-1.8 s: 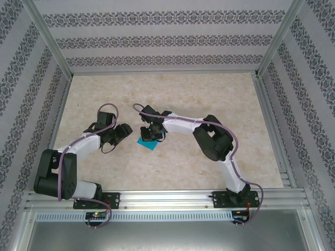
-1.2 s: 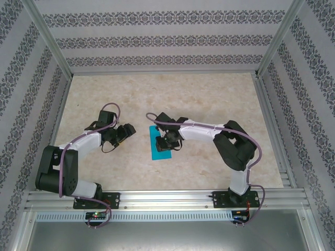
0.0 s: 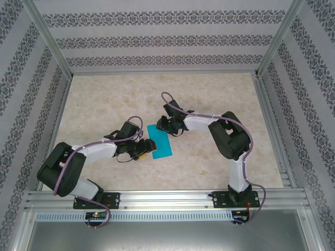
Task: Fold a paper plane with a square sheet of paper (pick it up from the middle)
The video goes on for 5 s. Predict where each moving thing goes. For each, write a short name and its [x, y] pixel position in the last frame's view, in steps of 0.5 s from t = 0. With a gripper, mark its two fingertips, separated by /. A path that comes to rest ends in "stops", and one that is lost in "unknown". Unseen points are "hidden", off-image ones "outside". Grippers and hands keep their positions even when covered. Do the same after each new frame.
robot's left gripper: [146, 155]/[155, 150] [149, 155]/[155, 151] [141, 151]/[145, 149] [135, 152]/[139, 149] [135, 152]/[138, 150] [136, 153]/[140, 150] [145, 146]/[148, 143] [150, 141]/[154, 138] [150, 144]/[154, 141] stops
robot's right gripper: [159, 128]/[163, 130] [159, 131]/[163, 132] [153, 138]/[165, 135] [151, 146]/[165, 140] [153, 146]/[165, 141] [156, 145]/[165, 141] [156, 142]/[165, 141] [155, 140]/[163, 140] [156, 138]/[163, 140] [156, 137]/[163, 139] [154, 135]/[163, 139]

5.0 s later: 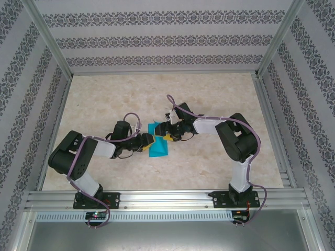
robot's left gripper: [151, 145]/[155, 141] [150, 147]/[154, 144] [152, 149]/[155, 146] [153, 148]/[156, 146] [157, 143]/[160, 140] [157, 144]/[161, 140] [157, 143]/[160, 140] [157, 142]/[160, 140] [159, 129]/[162, 127] [157, 137]/[160, 135] [156, 136]/[160, 134]
robot's right gripper: [154, 136]/[163, 139] [155, 135]/[163, 139] [159, 137]/[163, 139] [159, 138]/[163, 140] [160, 138]/[164, 140] [164, 137]/[169, 140] [161, 140]/[166, 141] [163, 141]/[163, 142] [164, 142]/[164, 142] stops

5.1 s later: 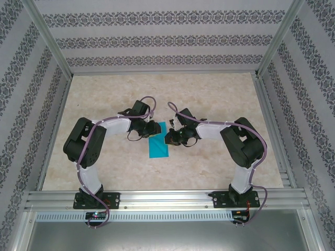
robot's left gripper: [156, 134]/[160, 133] [155, 138]/[159, 137] [158, 141]/[161, 140] [158, 142]/[161, 141] [158, 143]/[161, 142] [158, 143]/[161, 142] [158, 143]/[161, 142] stops
robot's right gripper: [165, 143]/[165, 144] [165, 142]/[165, 142] [165, 141]/[166, 141] [165, 141]/[166, 141] [164, 141]/[165, 141] [164, 141]/[165, 141] [164, 141]/[165, 141] [164, 141]/[165, 141] [165, 136]/[169, 136] [162, 149]/[164, 149] [163, 151]/[165, 151]

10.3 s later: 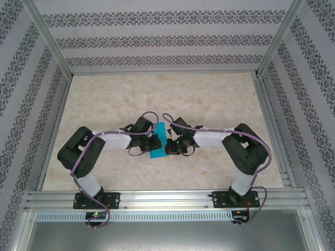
robot's left gripper: [159, 147]/[160, 147] [148, 140]/[149, 139] [149, 134]/[151, 134] [155, 144]/[156, 144] [152, 141]/[153, 141] [152, 142]/[153, 141] [152, 142]/[153, 142] [153, 142]/[153, 142] [152, 140]/[156, 139] [145, 141]/[151, 139] [147, 143]/[152, 140]
robot's right gripper: [167, 154]/[167, 154] [166, 153]/[166, 153] [165, 153]/[165, 153] [163, 153]/[163, 153] [164, 153]/[164, 153] [154, 142]/[154, 142] [158, 147]/[158, 147] [162, 152]/[162, 152] [166, 146]/[169, 146] [160, 137]/[165, 138] [161, 138]/[163, 139]

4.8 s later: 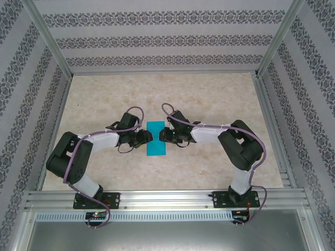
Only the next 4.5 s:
folded turquoise paper: [156, 139] [156, 139] [156, 139] [157, 138] [155, 134] [137, 119] [138, 118] [148, 124] [153, 127] [155, 130]
robot's left gripper: [146, 143]/[152, 140] [149, 142]/[154, 139] [152, 142]/[157, 139] [154, 141]/[156, 140] [152, 135]/[152, 135] [138, 115]/[138, 115] [139, 118]/[139, 118] [153, 131]/[154, 132] [157, 134]/[166, 138] [138, 123]/[155, 122]
robot's right gripper: [160, 139]/[165, 139] [162, 137]/[163, 137] [163, 137]/[164, 137] [163, 133]/[169, 135] [172, 127]/[184, 131] [182, 124]/[195, 129] [194, 125]/[209, 133] [206, 123]/[221, 133] [206, 125]/[221, 135] [182, 121]/[197, 127]

